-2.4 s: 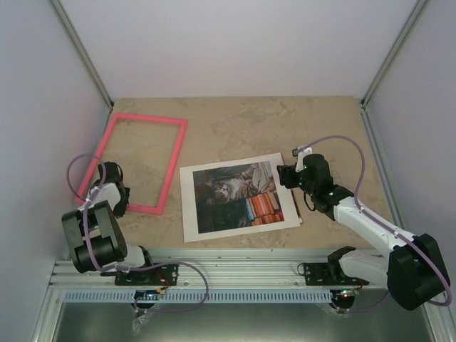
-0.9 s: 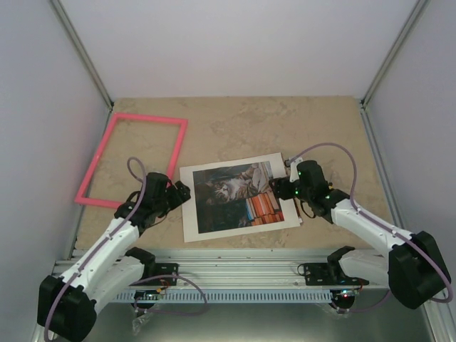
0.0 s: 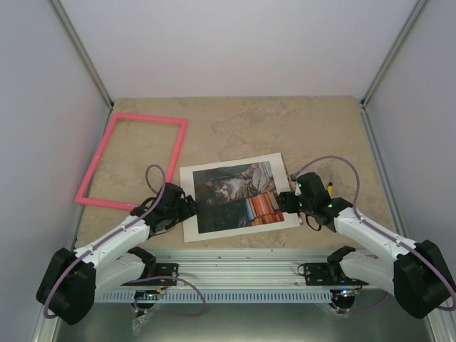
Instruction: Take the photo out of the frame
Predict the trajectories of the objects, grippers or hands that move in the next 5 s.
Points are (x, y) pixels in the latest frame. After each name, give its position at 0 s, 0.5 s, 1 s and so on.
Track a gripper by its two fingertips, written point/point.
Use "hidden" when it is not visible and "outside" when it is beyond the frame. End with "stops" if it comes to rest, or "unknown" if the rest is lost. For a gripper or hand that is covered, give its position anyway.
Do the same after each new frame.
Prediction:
white mat border: (236, 196) (237, 196) (238, 196) (238, 196) (242, 194) (248, 191) (255, 189) (259, 187) (259, 187) (259, 187) (264, 184)
robot's left gripper: (177, 216)/(197, 205) (185, 213)/(199, 205) (184, 213)/(198, 205) (185, 215)/(199, 207) (190, 211)/(202, 204) (195, 212)/(208, 205) (208, 209)/(221, 202) (207, 204)/(223, 196) (189, 208)/(206, 197) (186, 222)/(203, 211) (190, 218)/(207, 207)

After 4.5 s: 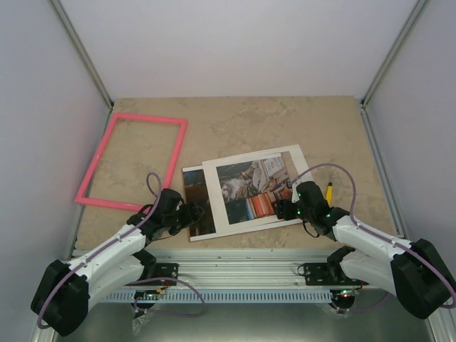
cat photo: (239, 195) (243, 191) (244, 190) stops
white mat border: (259, 187) (264, 184) (266, 183) stops
robot's left gripper: (186, 222)/(203, 211) (190, 217)/(207, 207) (191, 206)/(208, 195) (189, 221)/(204, 210) (193, 225)/(206, 216) (193, 230)/(206, 221) (192, 229)/(205, 220) (195, 230)/(207, 221) (197, 229)/(208, 220) (200, 227)/(208, 216) (202, 224)/(209, 212)

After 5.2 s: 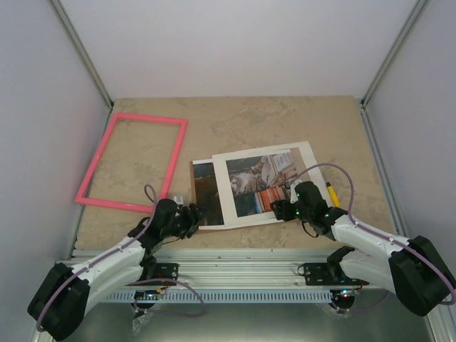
cat photo: (247, 188) (247, 188) (247, 188) (247, 188) (244, 185) (230, 176) (202, 168) (181, 152) (183, 135) (206, 132) (223, 150)
white mat border: (269, 182) (269, 182) (269, 182) (269, 182) (267, 180) (262, 171) (262, 166) stops
robot's left gripper: (202, 222)/(210, 211) (202, 210)/(209, 201) (205, 200)/(211, 193) (208, 195)/(211, 192) (208, 186)/(208, 186) (197, 173)/(197, 173) (181, 164)/(181, 164) (162, 148)/(162, 148) (166, 131)/(166, 131) (189, 136)/(189, 136) (195, 155)/(195, 155)
robot's right gripper: (271, 205)/(288, 201) (270, 205)/(288, 201) (269, 205)/(289, 200) (268, 205)/(290, 200) (268, 204)/(290, 199) (269, 204)/(290, 199) (268, 204)/(290, 199) (267, 202)/(288, 196) (262, 177)/(283, 162) (255, 153)/(274, 127) (255, 144)/(268, 111)

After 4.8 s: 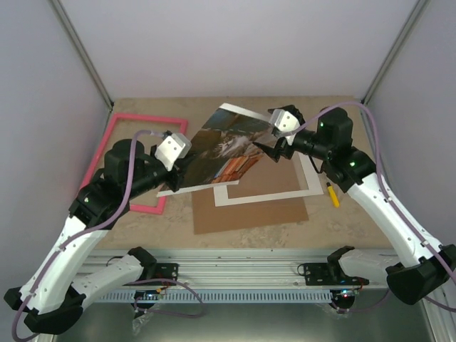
cat photo: (219, 149) (229, 152) (228, 152) (222, 149) (217, 147) (238, 160) (243, 178) (243, 183) stops
robot's left gripper: (196, 154)/(196, 154) (194, 157)/(194, 157) (195, 157)/(195, 157) (177, 144)/(188, 152) (121, 132)/(156, 133) (106, 137)/(140, 131) (104, 139)/(138, 131) (105, 140)/(139, 132) (100, 145)/(133, 136) (101, 167)/(128, 158) (123, 177)/(146, 172)
robot's right gripper: (254, 143)/(268, 111) (256, 147)/(261, 124) (258, 146)/(258, 142) (257, 145)/(257, 145) (246, 142)/(246, 141) (260, 146)/(260, 146) (266, 161)/(267, 161) (268, 166)/(270, 167) (279, 160)/(291, 163) (313, 149)/(338, 145) (332, 172)/(363, 169)

